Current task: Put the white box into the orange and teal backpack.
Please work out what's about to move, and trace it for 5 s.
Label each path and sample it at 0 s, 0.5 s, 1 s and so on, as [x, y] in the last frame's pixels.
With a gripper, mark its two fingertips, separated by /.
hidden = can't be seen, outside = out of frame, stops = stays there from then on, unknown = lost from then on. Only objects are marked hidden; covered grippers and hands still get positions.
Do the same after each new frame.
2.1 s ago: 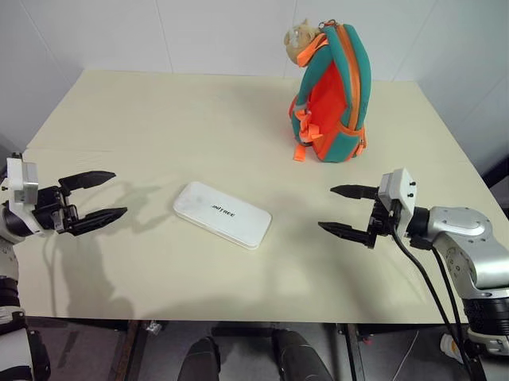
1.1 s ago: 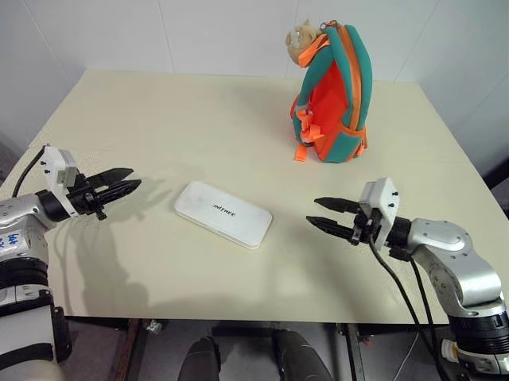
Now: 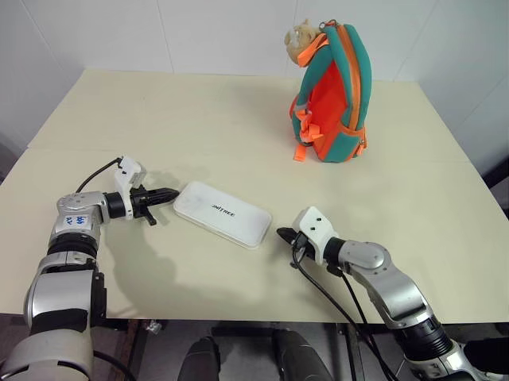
white box: [223, 214] [227, 216] [216, 223] [213, 226] [214, 229] [218, 231] [227, 235] [233, 240] stops
left gripper: [177, 191]/[180, 193] [183, 198]/[185, 201] [189, 217]/[190, 220] [180, 226]/[180, 229] [173, 226]/[173, 229] [169, 225]/[169, 228] [177, 231]/[177, 233] [182, 239]/[182, 241] [173, 228]/[175, 232] [159, 210]/[169, 217] [162, 219]/[176, 223]
right gripper: [278, 229]/[276, 231] [271, 232]/[270, 233] [268, 234]/[266, 237] [270, 233]/[268, 235] [270, 232]/[268, 234] [270, 230]/[268, 233] [278, 234]/[277, 236] [288, 236]/[286, 238] [310, 219]/[306, 225] [317, 200]/[307, 223] [305, 204]/[292, 236]

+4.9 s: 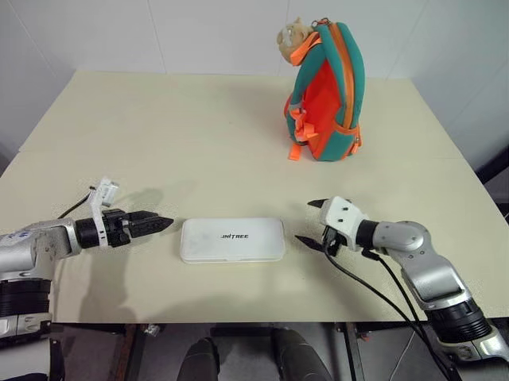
white box: [233, 240] [233, 240] [233, 240] [230, 240] [230, 236] [226, 218] [215, 193] [214, 195] [213, 197] [212, 197] [208, 190]
orange and teal backpack: [327, 96] [327, 96] [327, 96] [327, 96] [327, 96] [326, 96] [323, 94] [315, 93] [308, 92] [308, 96] [334, 122]
tan plush zipper charm: [296, 43] [296, 43] [296, 43] [296, 43] [296, 43] [294, 42] [290, 41] [282, 40] [274, 39] [274, 43] [296, 63]
left gripper: [160, 216]/[174, 221] [171, 233]/[183, 230] [181, 239]/[192, 229] [189, 241]/[201, 232] [194, 236]/[205, 228] [192, 221]/[199, 213] [181, 202]/[187, 193] [181, 204]/[187, 195] [180, 206]/[186, 198] [179, 206]/[185, 198] [176, 198]/[183, 190]
right gripper: [307, 203]/[294, 236] [296, 206]/[284, 238] [293, 204]/[282, 237] [289, 202]/[280, 236] [291, 201]/[281, 235] [311, 171]/[300, 196] [355, 110]/[346, 113] [346, 107]/[338, 111] [337, 105]/[329, 109] [336, 111]/[330, 114] [366, 143]/[359, 147]

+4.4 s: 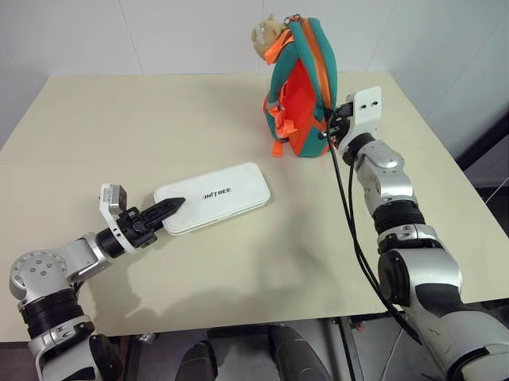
white box: [212, 198] [209, 191] [206, 185] [209, 180] [214, 179] [213, 180] [203, 178] [199, 168] [198, 160] [195, 162] [192, 159]
orange and teal backpack: [303, 91] [329, 117] [355, 142] [365, 158] [366, 161] [367, 161] [367, 160] [365, 159] [363, 156] [361, 156] [341, 164]
tan plush zipper charm: [270, 39] [291, 59] [313, 79] [322, 92] [322, 96] [323, 96] [323, 95] [322, 94] [320, 92] [313, 93] [272, 129]
left gripper: [180, 208]/[186, 199] [177, 200]/[183, 191] [174, 192]/[180, 183] [177, 186]/[184, 177] [182, 185]/[189, 176] [180, 186]/[188, 177] [170, 185]/[177, 176] [166, 177]/[172, 168] [164, 171]/[170, 161] [162, 173]/[168, 162] [160, 168]/[166, 158]
right gripper: [330, 104]/[324, 108] [360, 137]/[353, 141] [390, 169]/[382, 173] [404, 191]/[387, 197] [409, 217]/[380, 236] [374, 221]/[343, 244] [333, 178]/[298, 191] [322, 153]/[291, 161] [314, 137]/[294, 138] [306, 135]/[295, 137] [282, 168]/[275, 173]

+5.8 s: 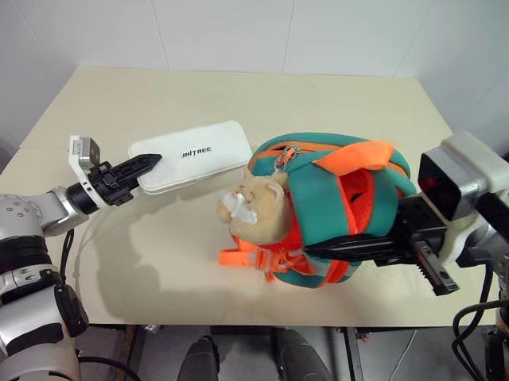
white box: [190, 157] [173, 134] [166, 139] [196, 161] [239, 177] [279, 185] [297, 191] hidden hidden hidden hidden
orange and teal backpack: [324, 204] [322, 204] [320, 203] [320, 201] [320, 200] [319, 200] [319, 200] [313, 199] [306, 199] [305, 202] [304, 202]
tan plush zipper charm: [256, 209] [260, 207] [260, 207] [256, 204] [253, 202] [250, 201] [247, 199] [245, 202] [242, 208] [241, 214] [243, 219]
left gripper: [155, 165]/[162, 156] [130, 148]/[135, 138] [117, 151]/[122, 142] [152, 158]/[156, 162] [201, 164]/[204, 175] [245, 167]/[247, 178] [265, 170]/[266, 182] [265, 167]/[263, 187] [242, 154]/[238, 184] [218, 155]/[215, 191] [232, 184]/[238, 225]
right gripper: [309, 238]/[303, 250] [313, 242]/[307, 255] [310, 240]/[303, 253] [305, 237]/[298, 248] [298, 235]/[291, 246] [291, 237]/[284, 248] [289, 236]/[281, 247] [287, 235]/[280, 245] stops

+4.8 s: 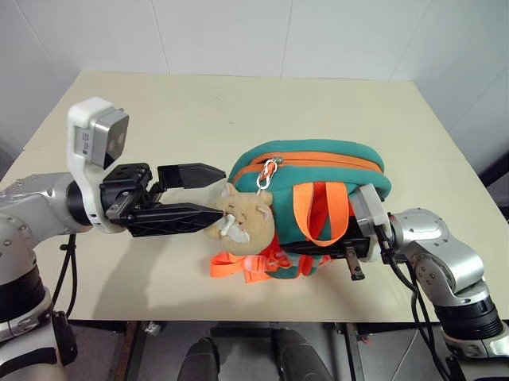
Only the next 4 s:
orange and teal backpack: [305, 204] [302, 198] [301, 190] [298, 187] [295, 190] [289, 189] [285, 189] [286, 189] [293, 193]
tan plush zipper charm: [240, 221] [246, 214] [246, 205] [224, 197] [195, 193] [178, 208] [171, 225] [181, 242] [184, 206]
left gripper: [227, 175]/[224, 214] [237, 193]/[247, 226] [237, 198]/[246, 215] [215, 187]/[223, 205] [186, 183]/[194, 200] [170, 199]/[177, 214] [165, 215]/[171, 229] [175, 229]/[180, 246] [178, 189]/[188, 209]
right gripper: [285, 237]/[279, 247] [283, 224]/[277, 233] [286, 206]/[280, 213] [291, 201]/[285, 207] [294, 210]/[287, 217] [294, 210]/[288, 217] [294, 210]/[288, 217] [294, 210]/[288, 217] [302, 215]/[293, 228]

